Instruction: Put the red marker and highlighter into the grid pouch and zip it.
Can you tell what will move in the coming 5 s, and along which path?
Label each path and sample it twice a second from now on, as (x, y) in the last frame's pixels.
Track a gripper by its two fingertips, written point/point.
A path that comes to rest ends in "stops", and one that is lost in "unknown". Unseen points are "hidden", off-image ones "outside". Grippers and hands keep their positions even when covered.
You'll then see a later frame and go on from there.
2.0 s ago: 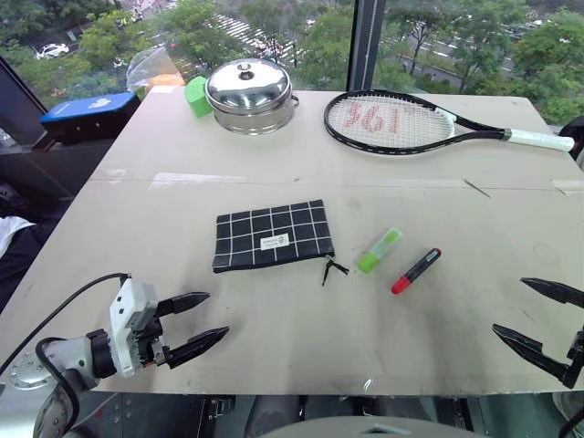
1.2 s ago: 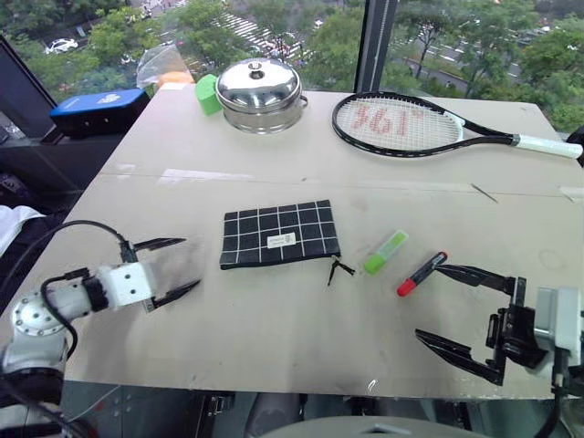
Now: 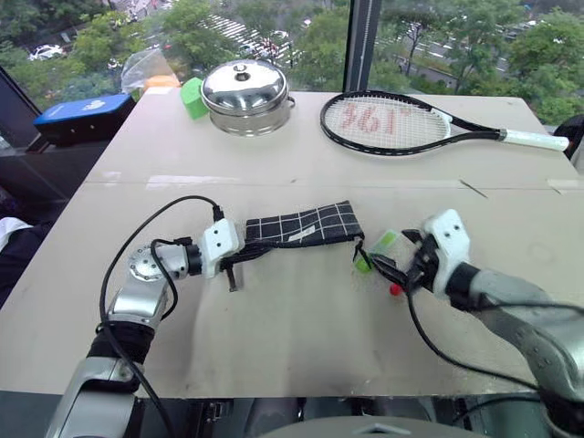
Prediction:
black grid pouch: (304, 226) (310, 223) (317, 221) (325, 220) (333, 218) (340, 220) (342, 225) (345, 229) (349, 230) (353, 227) (356, 225)
left gripper: (276, 243)/(275, 247) (283, 244)/(282, 248) (293, 238)/(292, 242) (305, 230)/(305, 234) (318, 221)/(318, 225) (317, 233)/(316, 237) (322, 238)/(321, 243) (323, 243)/(322, 248) (325, 247)/(325, 251) (329, 245)/(329, 249) (332, 244)/(332, 248)
right gripper: (401, 231)/(367, 255) (363, 235)/(355, 242) (355, 234)/(353, 238) (345, 233)/(343, 237) (336, 233)/(333, 236) (350, 231)/(347, 235) (348, 235)/(346, 240) (351, 248)/(348, 252) stops

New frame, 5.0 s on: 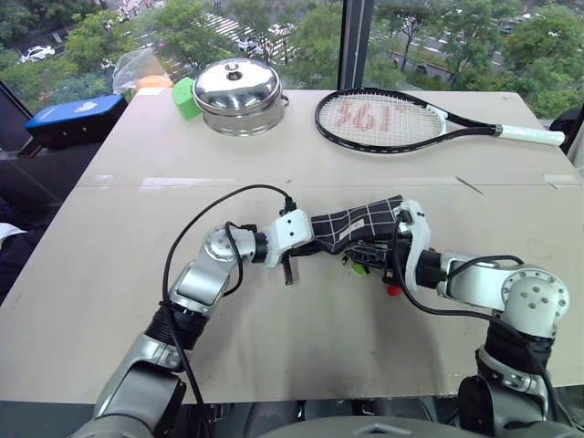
black grid pouch: (356, 225) (357, 223) (358, 220) (347, 211) (343, 206) (347, 211) (355, 208) (353, 213) (358, 209) (358, 212) (352, 216)
left gripper: (332, 244)/(332, 248) (334, 236)/(333, 241) (336, 229)/(335, 234) (327, 227)/(327, 231) (323, 223)/(323, 228) (329, 216)/(329, 222) (331, 217)/(331, 223) (333, 214)/(333, 220) (332, 216)/(332, 221) (333, 218)/(333, 223) (330, 223)/(329, 228)
right gripper: (347, 248)/(345, 252) (354, 245)/(352, 249) (361, 241)/(360, 245) (334, 232)/(333, 237) (322, 227)/(320, 231) (342, 229)/(339, 234) (363, 224)/(360, 227) (350, 221)/(348, 225) (382, 214)/(380, 218) (379, 211)/(375, 216) (360, 214)/(357, 219)

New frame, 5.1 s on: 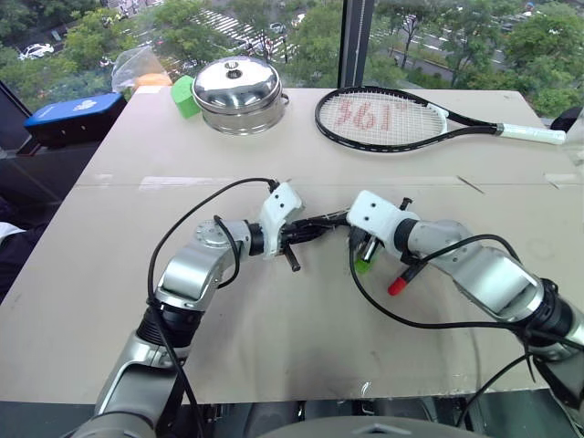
black grid pouch: (350, 217) (349, 214) (349, 211) (350, 211) (348, 212) (357, 208) (358, 207) (346, 205) (316, 203) (326, 204) (346, 204)
red-capped marker: (416, 272) (416, 272) (416, 272) (416, 268) (415, 262) (417, 220) (400, 205) hidden hidden hidden hidden
green highlighter: (378, 251) (378, 251) (378, 251) (378, 251) (378, 251) (378, 251) (378, 251) (378, 251) (378, 251) (381, 235) (385, 215)
left gripper: (329, 224)/(328, 229) (331, 226)/(330, 231) (330, 217)/(329, 222) (324, 218)/(324, 222) (322, 219)/(322, 224) (332, 216)/(331, 221) (340, 217)/(339, 222) (327, 217)/(326, 223) (292, 219)/(291, 224) (305, 220)/(304, 224) (328, 219)/(327, 223)
right gripper: (356, 215)/(353, 220) (368, 196)/(349, 230) (398, 208)/(366, 237) (409, 231)/(395, 256) (422, 250)/(419, 261) (433, 219)/(433, 226) (393, 199)/(386, 214) (369, 203)/(361, 230) (369, 227)/(378, 258) (376, 220)/(383, 240) (388, 208)/(390, 221)

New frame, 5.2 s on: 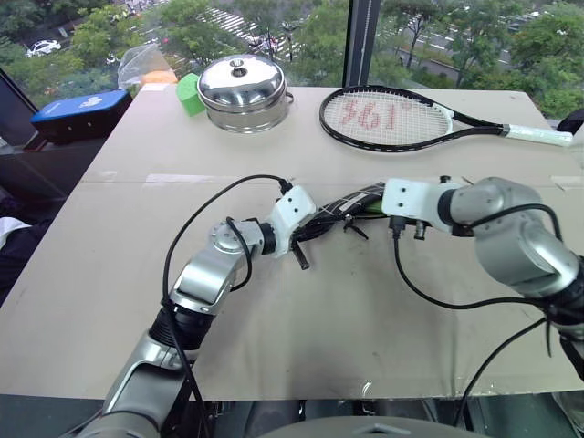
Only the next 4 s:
black grid pouch: (354, 203) (363, 206) (366, 207) (370, 210) (375, 215) (376, 217) (377, 214) (382, 214) (384, 224)
left gripper: (338, 218)/(337, 223) (342, 217)/(341, 222) (342, 212)/(342, 218) (343, 215)/(342, 220) (344, 220)/(343, 225) (343, 222)/(342, 226) (344, 220)/(343, 224) (348, 222)/(348, 226) (350, 234)/(349, 238)
right gripper: (392, 203)/(392, 213) (383, 194)/(372, 222) (357, 215)/(350, 228) (381, 227)/(378, 231) (437, 230)/(435, 233) (436, 244)/(417, 250) (402, 235)/(388, 241) (414, 227)/(411, 231) (451, 239)/(447, 243)

